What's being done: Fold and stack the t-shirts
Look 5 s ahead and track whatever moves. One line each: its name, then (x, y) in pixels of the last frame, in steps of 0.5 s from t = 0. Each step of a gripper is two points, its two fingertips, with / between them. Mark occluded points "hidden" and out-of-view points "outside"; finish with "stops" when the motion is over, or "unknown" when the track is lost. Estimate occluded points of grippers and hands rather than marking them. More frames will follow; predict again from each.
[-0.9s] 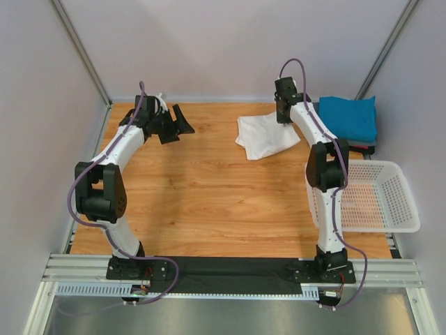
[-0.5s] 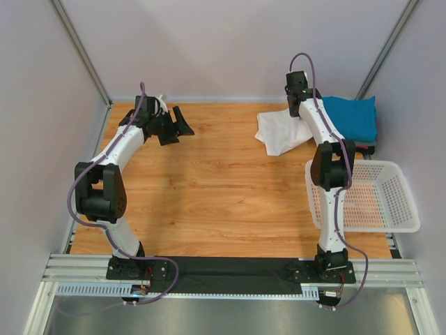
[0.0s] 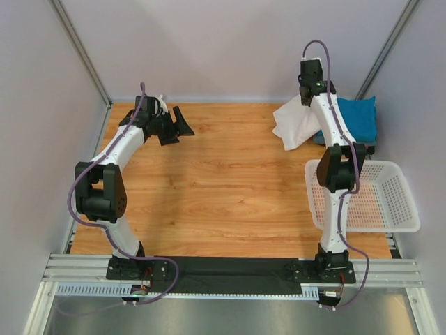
folded white t-shirt: (300, 121) (320, 110) (332, 106) (343, 105) (352, 111) (354, 118) stops
robot's left gripper: (179, 141)/(193, 133) (180, 142)/(194, 134) (180, 142)/(194, 135) (180, 143)/(194, 136) (179, 145)/(193, 138) (177, 143)/(192, 136) (168, 130)/(185, 125) (167, 135)/(184, 130) (151, 126)/(168, 121) (119, 147)/(145, 148) (127, 189)/(151, 186)
robot's right gripper: (316, 102)/(316, 102) (337, 94)/(337, 94) (347, 91)/(347, 91) (363, 89)/(363, 90) (376, 97)/(383, 98) (367, 92)/(394, 97) (334, 100)/(356, 106) (325, 116)/(345, 120) (354, 74)/(383, 82) (349, 138)/(376, 152) (331, 177)/(354, 192)

